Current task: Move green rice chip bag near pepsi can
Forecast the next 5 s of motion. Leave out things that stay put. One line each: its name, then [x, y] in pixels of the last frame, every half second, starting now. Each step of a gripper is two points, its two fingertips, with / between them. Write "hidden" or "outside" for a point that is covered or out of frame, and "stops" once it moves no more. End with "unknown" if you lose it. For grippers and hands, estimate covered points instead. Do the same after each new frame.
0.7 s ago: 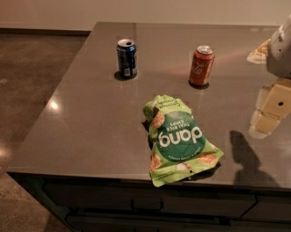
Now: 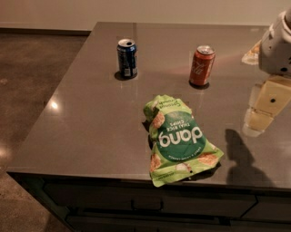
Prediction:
green rice chip bag: [178, 140] [178, 140] [178, 140] [178, 140] [178, 140] [178, 138] [178, 131] [164, 120] [152, 109] [142, 99] [142, 93]
robot gripper: [251, 134]/[243, 61] [227, 138]/[227, 69] [204, 143]/[211, 78] [185, 146]/[198, 89] [177, 145]/[191, 106] [172, 143]/[184, 122] [172, 135]/[181, 124] [161, 122]/[169, 112] [149, 109]/[157, 100] [140, 97]/[148, 89] [140, 92]/[148, 84]

